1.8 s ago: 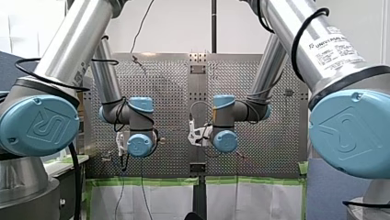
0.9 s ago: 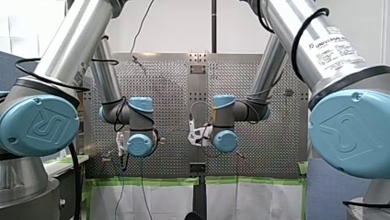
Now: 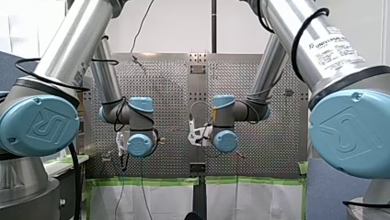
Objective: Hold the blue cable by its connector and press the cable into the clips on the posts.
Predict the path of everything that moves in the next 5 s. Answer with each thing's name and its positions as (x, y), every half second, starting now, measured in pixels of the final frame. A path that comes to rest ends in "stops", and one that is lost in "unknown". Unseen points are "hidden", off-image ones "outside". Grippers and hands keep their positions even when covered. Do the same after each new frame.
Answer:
robot's left gripper: (153, 134) (153, 134) (153, 134) (153, 134) (153, 134) (153, 134) (153, 141) (153, 145) (153, 145) (153, 146) (148, 140)
robot's right gripper: (208, 130) (208, 130) (208, 130) (208, 130) (208, 130) (208, 130) (208, 130) (208, 130) (206, 144) (214, 161) (212, 150)

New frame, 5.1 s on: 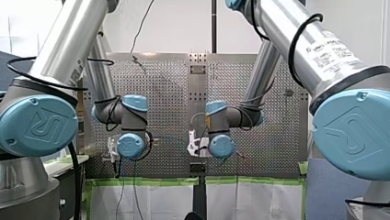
blue cable with connector: (134, 172) (138, 163) (141, 154) (144, 142) (138, 136) (130, 133) (127, 130) (119, 129) (119, 126) stops
robot's left gripper: (147, 138) (148, 127) (150, 110) (149, 88) (142, 72) (132, 65) (128, 61) (121, 58) (121, 52) (121, 56) (119, 59)
robot's right gripper: (211, 147) (200, 124) (192, 102) (191, 75) (192, 72) (189, 65) (181, 70) (176, 66) (173, 61) (171, 68) (170, 64)

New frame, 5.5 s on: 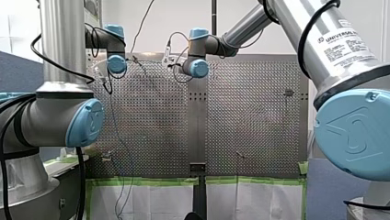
blue cable with connector: (116, 126) (114, 125) (111, 125) (113, 125) (114, 126) (115, 125) (116, 125) (119, 126) (121, 128) (126, 127) (126, 126)

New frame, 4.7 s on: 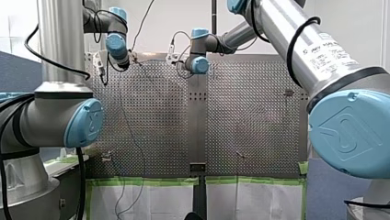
blue cable with connector: (129, 126) (124, 126) (127, 127) (128, 128) (125, 128) (125, 128) (125, 127) (127, 127) (127, 128) (133, 134) (154, 145)
robot's left gripper: (124, 64) (123, 62) (127, 58) (128, 58) (126, 58) (125, 57) (127, 54) (128, 54) (129, 54) (133, 65) (148, 71)
robot's right gripper: (176, 61) (176, 63) (175, 66) (176, 67) stops

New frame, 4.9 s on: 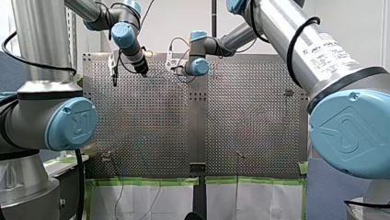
blue cable with connector: (149, 144) (171, 148) (171, 143) (172, 144) (173, 145) (174, 145) (176, 145) (173, 145) stops
robot's left gripper: (143, 71) (155, 73) (150, 78) (148, 80) (149, 82) (152, 92) (155, 84) (162, 82) (165, 81) stops
robot's right gripper: (175, 69) (174, 71) (175, 55) (177, 62) stops

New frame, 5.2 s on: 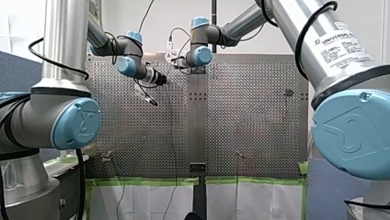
blue cable with connector: (172, 145) (172, 145) (171, 145) (169, 144) (164, 144) (154, 142) (140, 138) (130, 133) (125, 129) stops
robot's left gripper: (165, 81) (165, 80) (165, 80) (168, 79) (160, 79) (149, 75) (141, 72) (133, 65) (128, 62) (126, 59) (124, 60)
robot's right gripper: (176, 63) (175, 63) (174, 63) (174, 64) (174, 66) (175, 74) (173, 72) (170, 66) (170, 64) (168, 58) (168, 61)

